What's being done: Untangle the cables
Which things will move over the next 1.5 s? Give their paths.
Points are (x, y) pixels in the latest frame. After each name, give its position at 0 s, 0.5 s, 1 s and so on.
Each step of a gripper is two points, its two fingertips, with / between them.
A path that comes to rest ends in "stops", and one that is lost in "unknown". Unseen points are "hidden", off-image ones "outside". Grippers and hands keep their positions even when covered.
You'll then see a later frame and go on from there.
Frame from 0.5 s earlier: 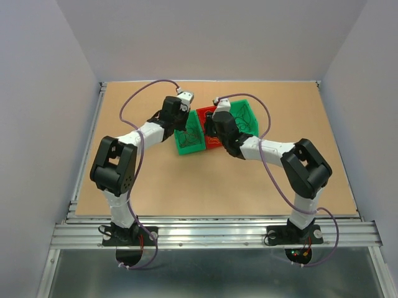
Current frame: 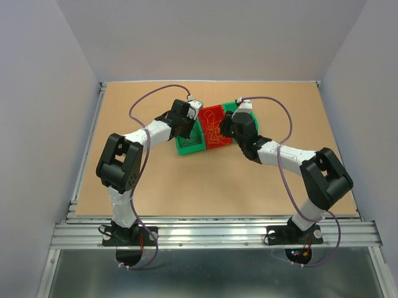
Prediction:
red bin: (215, 127) (215, 123) (214, 119) (213, 115)
green bin: (240, 121) (238, 115) (235, 108) (233, 102)
orange cables: (214, 129) (215, 125) (215, 121) (216, 117)
robot's left gripper: (188, 133)/(189, 134) (179, 120)/(195, 129) (178, 122)/(188, 128) (144, 108)/(167, 115)
robot's right gripper: (221, 122)/(227, 122) (224, 125)/(230, 125) (226, 125)/(233, 125) (243, 128)/(263, 128)

